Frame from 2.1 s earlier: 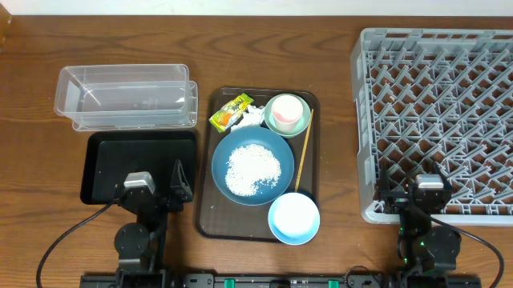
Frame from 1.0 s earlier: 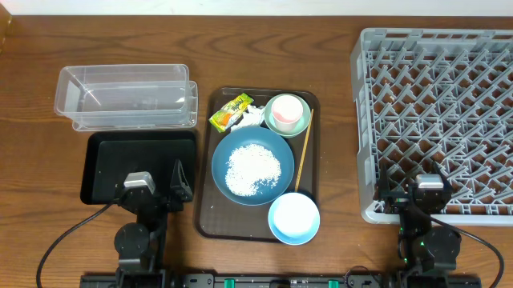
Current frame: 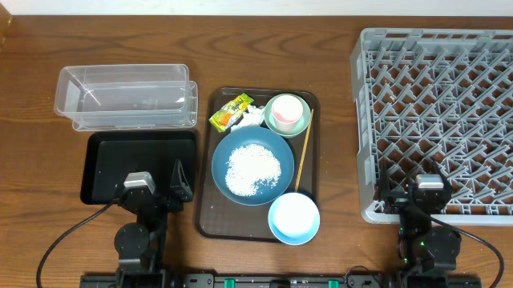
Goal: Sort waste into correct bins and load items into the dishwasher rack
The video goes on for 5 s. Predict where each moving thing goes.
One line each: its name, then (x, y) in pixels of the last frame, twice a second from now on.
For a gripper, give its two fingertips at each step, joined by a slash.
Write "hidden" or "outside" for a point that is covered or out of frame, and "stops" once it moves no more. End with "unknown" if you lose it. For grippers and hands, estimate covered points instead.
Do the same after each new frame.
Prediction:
large dark blue plate: (252, 166) (252, 166) (252, 166) (252, 166) (252, 166) (252, 166) (252, 166) (248, 165) (252, 160) (227, 149) (198, 146)
white rice: (252, 169) (252, 169) (252, 169) (252, 169) (252, 169) (252, 169) (252, 169) (248, 167) (252, 162) (220, 150) (193, 158)
robot's left gripper: (139, 166)/(177, 161) (190, 171)/(206, 169) (191, 181)/(211, 175) (198, 157)/(230, 146) (252, 163)/(293, 169) (270, 172)/(308, 180) (275, 171)/(301, 176) (286, 172)/(289, 173) (288, 163)/(289, 163) (263, 147)/(264, 147) (234, 129)/(235, 129)

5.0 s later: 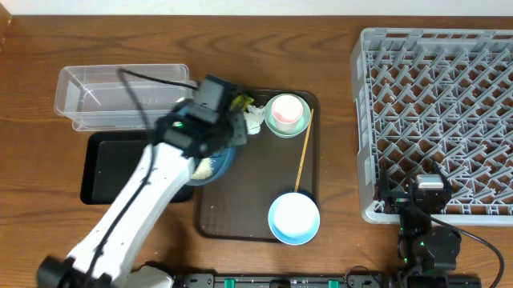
large dark blue plate: (198, 146) (189, 143) (178, 143) (167, 143) (156, 143) (145, 143) (137, 149) (169, 158) (200, 166) (243, 162) (241, 170)
white rice: (193, 158) (183, 159) (175, 163) (167, 169) (159, 173) (152, 172) (152, 171) hidden hidden (152, 171) (152, 171)
robot's left gripper: (234, 129)/(235, 129) (213, 124)/(214, 123) (196, 121)/(197, 120) (174, 122)/(175, 121) (147, 121)/(147, 121) (130, 121)/(129, 121) (116, 129)/(115, 128) (138, 135)/(138, 135) (221, 164)/(222, 164) (279, 168)/(280, 168) (275, 172)/(276, 172)

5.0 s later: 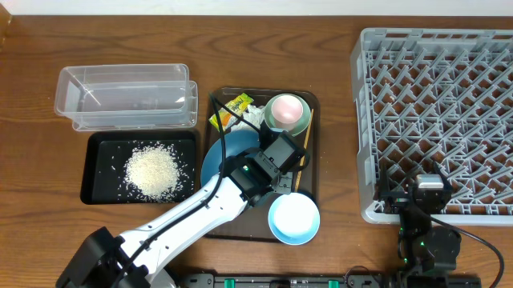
robot's left gripper: (275, 172)/(276, 172) (270, 178)/(283, 180) (215, 160)/(250, 157) (75, 205)/(108, 171) (86, 191)/(121, 159) (64, 205)/(83, 162) (67, 203)/(84, 160) stops
robot's right gripper: (384, 163)/(431, 163) (384, 163)/(431, 163) (384, 163)/(431, 163) (384, 163)/(430, 163) (353, 174)/(373, 164) (354, 161)/(373, 149) (269, 154)/(302, 128) (201, 209)/(220, 181) (210, 222)/(221, 206) (212, 218)/(221, 207) (215, 218)/(222, 209)

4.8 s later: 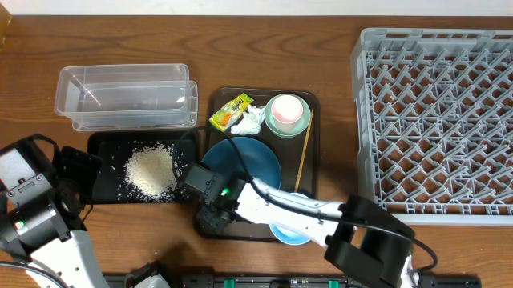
large dark blue plate: (240, 177) (240, 178) (241, 166) (322, 74) (433, 72) (445, 102) (438, 112) (429, 111) (419, 108) (429, 118) (432, 138)
robot's right gripper: (212, 218)/(221, 207) (217, 213)/(219, 211) (208, 187)/(208, 187) (297, 75)/(297, 75) (441, 60)/(441, 60) (453, 95)/(453, 95) (450, 99)/(450, 99) (440, 97)/(440, 97) (424, 98)/(424, 98) (450, 107)/(449, 109) (467, 111)/(471, 125)

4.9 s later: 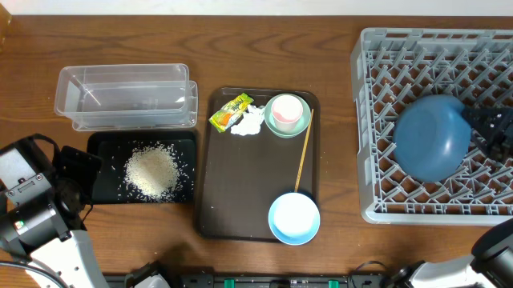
large dark blue plate: (432, 138) (433, 142) (433, 142) (435, 148) stops
small light blue bowl: (293, 218) (293, 218) (293, 218) (293, 218) (293, 218) (293, 218) (293, 218) (293, 218) (293, 218) (293, 215) (298, 189)
robot's right gripper: (463, 112)/(464, 125) (490, 101)/outside (442, 110)/(442, 110) (447, 124)/(447, 124) (451, 110)/(459, 115) (343, 128)/(369, 126) (270, 198)/(303, 189) (263, 221)/(282, 214) (263, 219)/(276, 215) (267, 220)/(276, 217) (271, 206)/(271, 206)

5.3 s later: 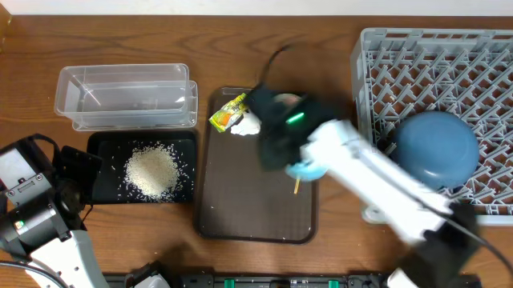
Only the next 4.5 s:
small light blue bowl: (306, 157) (382, 130) (458, 104) (498, 100) (498, 113) (504, 120) (507, 129) (506, 134) stops
robot's right gripper: (287, 147)/(287, 147) (429, 54)/(429, 54) (491, 68)/(491, 68) outside (506, 105)/(506, 105) outside/(511, 121) outside outside outside outside

